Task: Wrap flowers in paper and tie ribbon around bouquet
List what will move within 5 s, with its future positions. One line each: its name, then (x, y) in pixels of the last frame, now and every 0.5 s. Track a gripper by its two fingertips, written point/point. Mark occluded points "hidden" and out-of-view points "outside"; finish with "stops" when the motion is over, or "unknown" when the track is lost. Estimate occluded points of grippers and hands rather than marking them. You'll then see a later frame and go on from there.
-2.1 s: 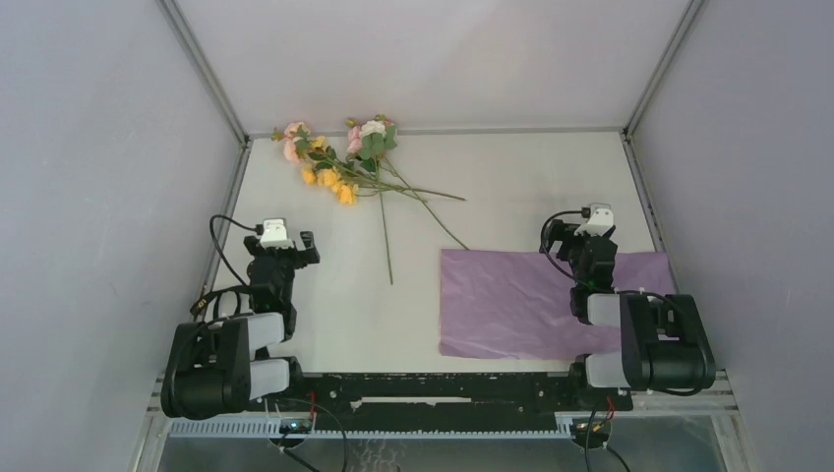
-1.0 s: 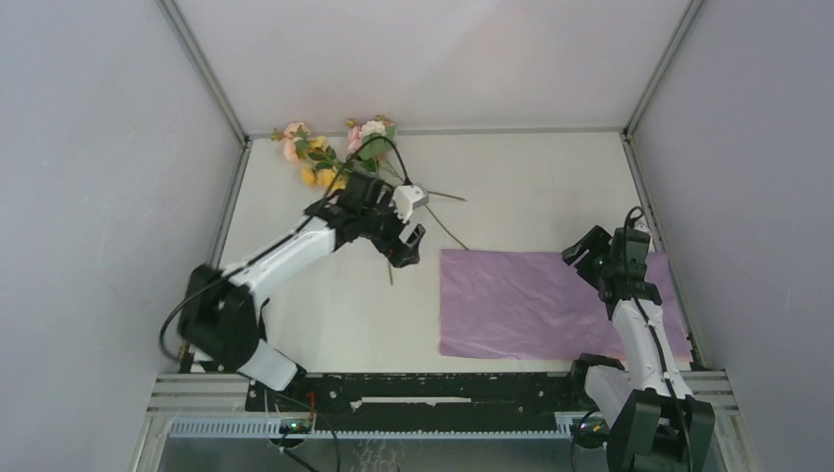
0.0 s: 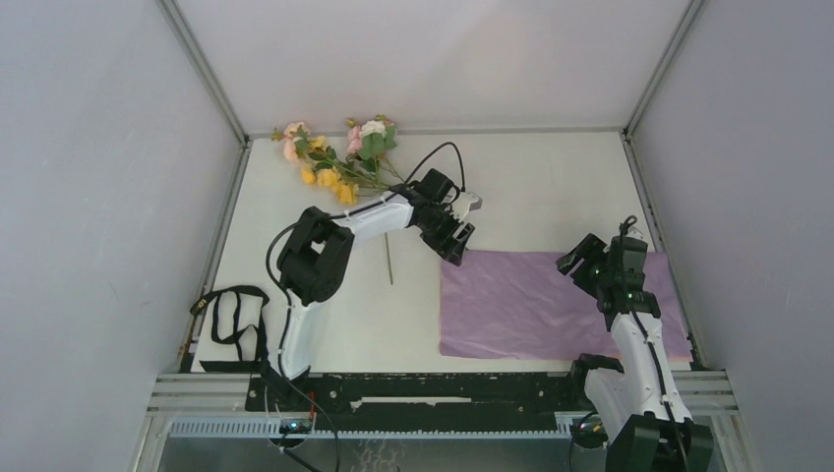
purple and pink wrapping paper: (560, 305) (571, 313) (528, 293) (485, 272) (474, 267) (474, 264) (514, 251) (559, 244) (556, 257) (540, 266) (514, 271)
white rose stem: (401, 173) (401, 173) (401, 173) (401, 173) (401, 173) (401, 173) (401, 173) (401, 173) (375, 191) (350, 208) (346, 211)
pink rose stem: (374, 189) (374, 189) (374, 189) (374, 189) (374, 189) (374, 189) (374, 189) (374, 189) (367, 198) (358, 208) (351, 212)
yellow flower stem: (362, 179) (362, 179) (362, 179) (362, 179) (362, 179) (362, 179) (362, 179) (362, 179) (350, 190) (337, 202) (333, 208)
peach rose stem: (336, 160) (336, 160) (336, 160) (336, 160) (336, 160) (336, 160) (336, 160) (336, 160) (330, 166) (323, 173) (321, 176)
robot's left gripper: (445, 251)/(460, 264) (453, 265)/(453, 265) (380, 237)/(380, 237) (365, 259)/(365, 259) (362, 261)/(362, 261) (363, 262)/(363, 262) (361, 232)/(377, 240) (408, 140)/(418, 151) (388, 188)/(391, 200) (360, 213)/(362, 232) (365, 171)/(376, 209)
robot's right gripper: (558, 262)/(577, 276) (550, 263)/(569, 276) (543, 259)/(562, 273) (535, 280)/(559, 299) (536, 274)/(547, 287) (533, 268)/(538, 275) (568, 232)/(568, 232) (599, 215)/(599, 215) (610, 200)/(610, 200) (592, 177)/(592, 177) (535, 168)/(535, 168)

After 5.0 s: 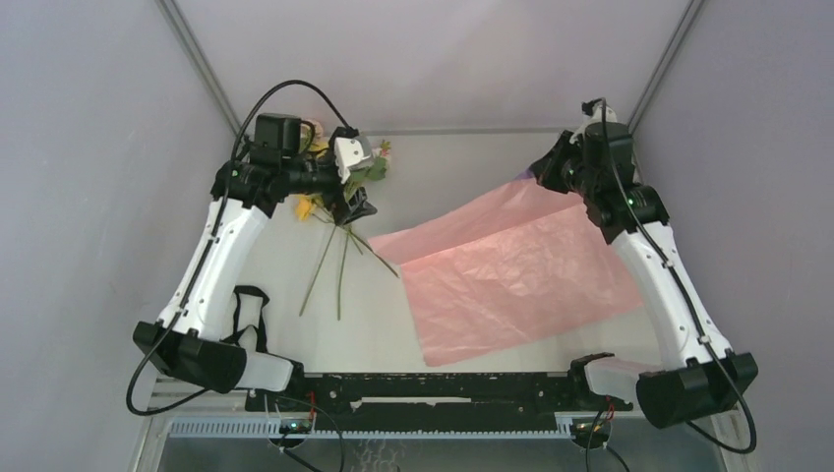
purple and pink wrapping paper: (512, 271) (499, 260) (502, 258) (501, 259) (501, 261) (500, 261) (510, 261) (521, 261) stops
white rose stem: (345, 211) (345, 211) (345, 211) (345, 211) (345, 211) (345, 211) (345, 211) (345, 211) (361, 196) (384, 173) (408, 150)
robot's left gripper: (367, 172)/(378, 210) (397, 195)/(409, 230) (410, 232)/(415, 262) (419, 252)/(419, 252) (394, 206)/(394, 206) (396, 204)/(396, 204) (389, 193)/(412, 196) (318, 232)/(341, 242) (326, 255)/(326, 255) (315, 205)/(315, 205) (374, 231)/(374, 231)
robot's right gripper: (532, 167)/(532, 167) (510, 159)/(510, 159) (508, 160)/(508, 160) (515, 153)/(534, 158) (540, 187)/(566, 196) (550, 245)/(563, 251) (581, 220)/(584, 222) (497, 207)/(505, 207) (490, 237)/(497, 237) (441, 237)/(465, 230) (366, 210)/(385, 201)

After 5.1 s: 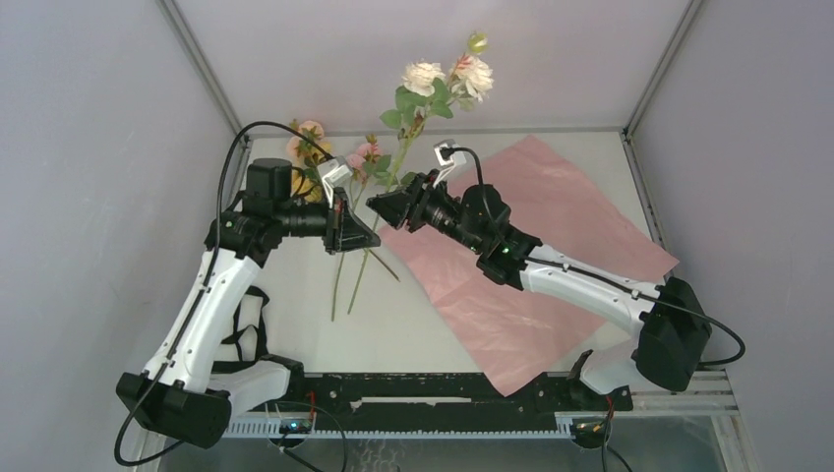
white rose stem: (414, 143) (497, 143) (529, 184) (545, 227) stops
pink rose stem: (354, 211) (354, 211) (354, 211) (354, 211) (354, 212) (353, 212) (353, 213) (356, 207) (353, 141) (398, 128) (459, 146)
yellow flower stem: (332, 210) (332, 211) (332, 212) (332, 215) (331, 220) (330, 225) stops
robot's left gripper: (380, 240)/(380, 240) (360, 220)/(381, 234) (321, 222)/(346, 209) (334, 195)/(346, 188) (332, 207)/(343, 201) (330, 217)/(341, 211) (345, 223)/(364, 220) (357, 225)/(357, 225) (354, 142)/(354, 142) (395, 178)/(395, 178) (337, 188)/(362, 180)
robot's right gripper: (368, 201)/(377, 198) (439, 188)/(439, 188) (530, 235)/(537, 236) (530, 229)/(543, 230) (534, 232)/(548, 233) (533, 231)/(546, 232) (530, 240)/(543, 240) (527, 246)/(541, 245) (461, 231)/(483, 223) (363, 218)/(378, 206) (458, 201)/(458, 201)

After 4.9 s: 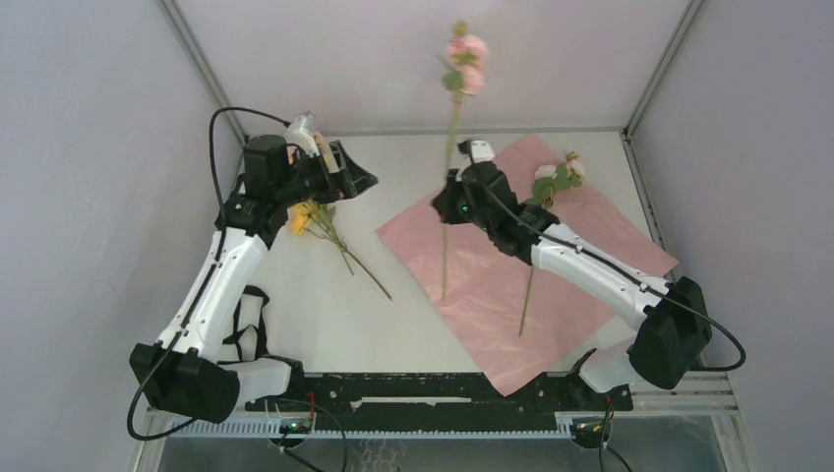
pink rose stem: (455, 141) (494, 183) (519, 209) stops
yellow flower stem: (330, 229) (330, 229) (328, 224) (328, 218) (334, 227) (336, 236) (335, 237) (335, 237) (329, 224) (320, 207) (291, 190)
peach rose stem: (319, 188) (319, 188) (319, 186) (321, 188) (327, 199) (328, 208) (325, 209) (325, 209) (321, 196) (323, 186) (320, 193)
robot's left gripper: (350, 184)/(375, 179) (332, 236)/(346, 229) (330, 243)/(336, 240) (330, 234)/(330, 234) (333, 264)/(333, 264) (335, 266)/(335, 266) (332, 265)/(332, 265) (334, 267)/(334, 267) (330, 264)/(330, 264) (287, 261)/(307, 249) (248, 218)/(269, 206)
robot's right gripper: (436, 201)/(436, 201) (527, 235)/(537, 237) (520, 232)/(532, 232) (516, 231)/(528, 231) (402, 272)/(416, 265) (332, 291)/(339, 288) (335, 299)/(346, 295) (347, 316)/(359, 309) (360, 312)/(360, 312) (350, 260)/(350, 260) (349, 244)/(349, 244)

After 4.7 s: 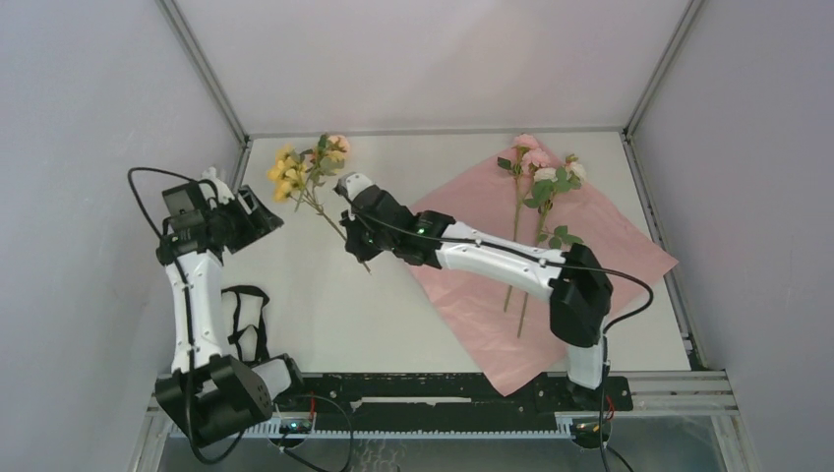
yellow flower stem: (313, 196) (271, 185) (320, 136) (467, 109) (532, 174) (540, 196) stops
peach rose stem: (331, 184) (310, 202) (314, 197) (323, 205) (326, 207) (326, 207) (326, 207) (326, 207) (331, 212) (355, 182) (400, 167)
robot's left gripper: (260, 234)/(281, 222) (231, 201)/(255, 188) (233, 195)/(257, 184) (255, 213)/(278, 202) (291, 235)/(318, 222) (305, 221)/(331, 209) (313, 204)/(327, 201) (323, 218)/(339, 215) (335, 225)/(335, 225) (352, 186)/(352, 186) (377, 199)/(377, 199)
robot's right gripper: (349, 247)/(349, 247) (348, 234)/(348, 234) (382, 210)/(382, 210) (490, 175)/(490, 175) (534, 264)/(536, 264) (531, 266)/(551, 271) (522, 260)/(542, 264) (522, 258)/(543, 262) (527, 257)/(548, 261) (414, 264)/(439, 251) (373, 233)/(373, 233)

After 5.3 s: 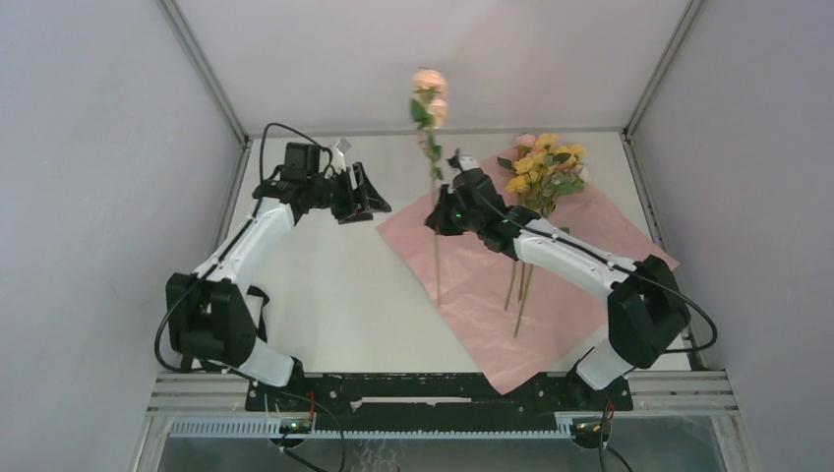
purple and pink wrapping paper: (524, 261) (525, 261) (526, 260) (520, 257) (472, 263) (459, 266) stops
white rose stem: (545, 227) (545, 227) (545, 227) (539, 227) (471, 228) (456, 233) (455, 235) (460, 235) stops
pink rose stem: (519, 209) (519, 209) (519, 208) (513, 207) (445, 207) (430, 211) (429, 213) (432, 213) stops
yellow flower stem: (540, 196) (540, 196) (540, 196) (532, 196) (462, 196) (446, 199) (444, 201) (447, 202) stops
peach rose stem: (433, 164) (498, 187) (504, 208) (463, 209) (408, 209) (396, 212) (399, 214) (407, 216) (418, 216) stops
robot's left gripper: (374, 217)/(390, 209) (402, 268)/(423, 261) (410, 275)/(427, 268) (422, 259)/(422, 259) (373, 282)/(373, 282) (358, 293)/(358, 293) (358, 294)/(358, 294) (358, 292)/(358, 292) (356, 291)/(356, 291) stops
robot's right gripper: (429, 221)/(429, 221) (514, 236)/(535, 240) (537, 233)/(561, 241) (524, 239)/(538, 242) (448, 242)/(460, 238) (428, 229)/(446, 221) (392, 240)/(407, 234) (423, 238)/(423, 238) (417, 244)/(432, 241) (449, 375)/(444, 351) (461, 396)/(450, 376)

